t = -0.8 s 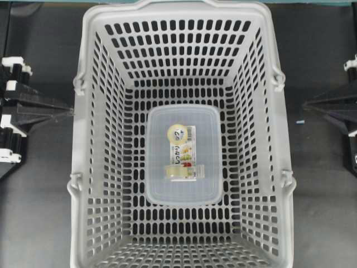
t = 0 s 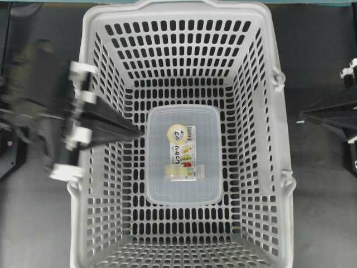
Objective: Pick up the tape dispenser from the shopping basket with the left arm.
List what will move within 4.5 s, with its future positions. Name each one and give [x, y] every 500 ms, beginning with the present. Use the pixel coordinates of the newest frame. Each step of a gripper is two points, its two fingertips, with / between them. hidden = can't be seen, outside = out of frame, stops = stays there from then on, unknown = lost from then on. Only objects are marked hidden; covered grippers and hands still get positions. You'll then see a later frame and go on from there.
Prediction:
clear tape dispenser with yellowish tape: [184, 172] [184, 172] [184, 172] [184, 172] [185, 170] [187, 163] [188, 157] stops
left gripper: [143, 132]/[143, 135] [168, 135]/[167, 168] [176, 137]/[176, 174] [184, 139]/[183, 177] [188, 140]/[187, 178] [187, 141]/[187, 171] [187, 142]/[187, 167] stops
right gripper: [300, 113]/[300, 116] [302, 106]/[309, 140] [304, 105]/[312, 143] [307, 105]/[315, 142] [309, 104]/[317, 142] stops

